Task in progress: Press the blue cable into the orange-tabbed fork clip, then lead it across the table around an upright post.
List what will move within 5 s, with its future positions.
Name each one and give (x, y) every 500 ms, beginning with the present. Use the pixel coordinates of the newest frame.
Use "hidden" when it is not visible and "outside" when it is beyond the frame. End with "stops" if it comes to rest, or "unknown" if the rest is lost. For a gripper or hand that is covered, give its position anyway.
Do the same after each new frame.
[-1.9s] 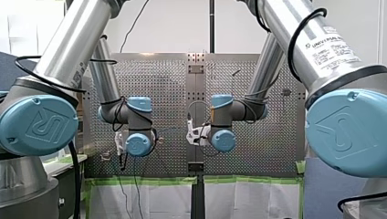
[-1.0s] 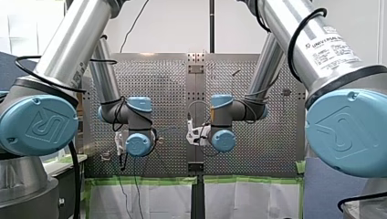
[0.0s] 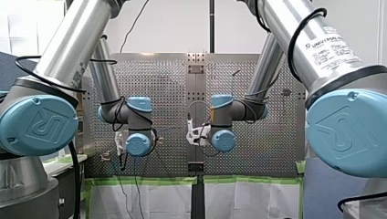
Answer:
thin blue cable: (145, 159) (145, 159) (145, 159) (145, 159) (144, 162) (144, 164) (143, 165) (144, 163) (144, 163) (143, 166) (144, 169)
robot's left gripper: (152, 134) (152, 134) (152, 134) (152, 134) (152, 139) (151, 147) (151, 147) (151, 147) (152, 135) stops
robot's right gripper: (207, 129) (207, 129) (207, 129) (207, 129) (207, 129) (208, 129) (206, 139) (208, 152) (201, 140) (195, 146) (195, 153)

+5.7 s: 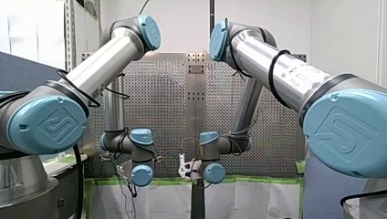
thin blue cable: (145, 174) (144, 176) (144, 179) (143, 180) (143, 174) (143, 170) (143, 168) stops
robot's left gripper: (149, 153) (146, 161) (141, 172) (142, 175) (142, 164) (142, 151) (137, 148) (138, 146) (137, 149) (140, 145) (140, 149)
robot's right gripper: (196, 164) (197, 163) (196, 159) (194, 155) (195, 155) (196, 155) (196, 155) (195, 154) stops

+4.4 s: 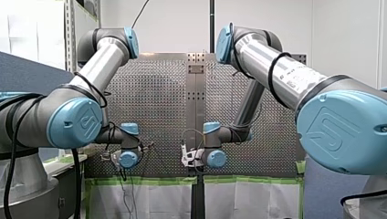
robot's left gripper: (140, 146) (140, 149) (138, 149) (138, 149) (138, 149) (135, 154) (134, 161) (136, 157) (140, 157) (141, 148) (143, 142)
robot's right gripper: (195, 154) (196, 152) (199, 156) (202, 150) stops

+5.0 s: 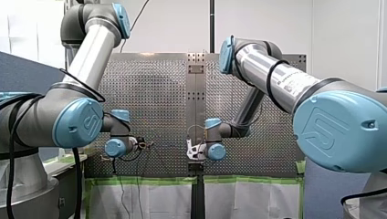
robot's left gripper: (143, 142) (142, 145) (142, 151) (142, 151) (142, 151) (146, 152) (157, 146) (162, 147) (162, 142) (164, 151) (163, 151)

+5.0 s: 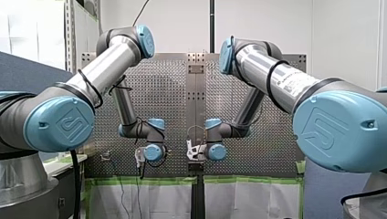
thin blue cable: (147, 165) (147, 164) (147, 164) (147, 164) (147, 164) (148, 160) (150, 155) (150, 149) (150, 144) (150, 139) (150, 137)
robot's left gripper: (163, 151) (164, 148) (163, 148) (162, 148) (162, 148) (164, 140) (168, 125) (168, 109) (169, 87) (170, 64) (172, 59)
robot's right gripper: (201, 150) (201, 150) (201, 150) (201, 150) (201, 150) (203, 141) (202, 124) (203, 106) (203, 86) (205, 64) (212, 56)

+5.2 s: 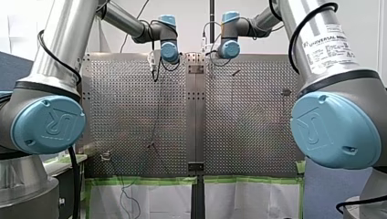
thin blue cable: (151, 136) (152, 134) (155, 135) (157, 136) (160, 136) (163, 136) (165, 134) (167, 133) (168, 134) stops
robot's left gripper: (175, 58) (183, 55) (197, 63) (203, 68) (209, 69) (214, 64) (217, 61) (218, 56) (218, 69) (221, 81) (221, 88)
robot's right gripper: (216, 52) (226, 53) (233, 54) (241, 51) (247, 55) (254, 57) (262, 58) (266, 63) (269, 67) (270, 81) (267, 90)

